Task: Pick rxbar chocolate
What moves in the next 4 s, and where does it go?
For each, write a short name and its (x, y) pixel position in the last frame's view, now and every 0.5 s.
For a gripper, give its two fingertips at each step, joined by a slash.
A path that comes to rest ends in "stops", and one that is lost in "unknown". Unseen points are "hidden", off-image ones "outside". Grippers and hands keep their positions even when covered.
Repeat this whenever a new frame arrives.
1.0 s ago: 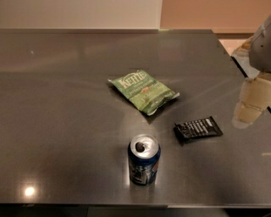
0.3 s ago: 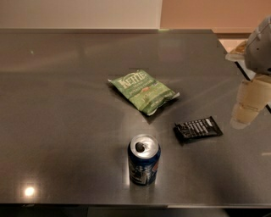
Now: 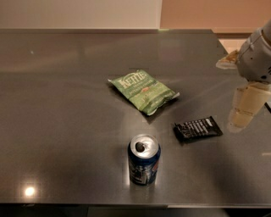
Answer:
black chocolate RXBAR: (198, 129) (198, 129) (198, 129) (198, 129) (198, 129) (199, 131) (199, 133) (200, 127) (200, 114)
robot gripper: (217, 65)/(233, 130) (211, 78)/(231, 139) (205, 91)/(227, 149) (201, 98)/(223, 155) (196, 103)/(217, 161) (193, 113)/(207, 151) (191, 123)/(197, 142) (190, 117)/(197, 135) (190, 105)/(196, 122)

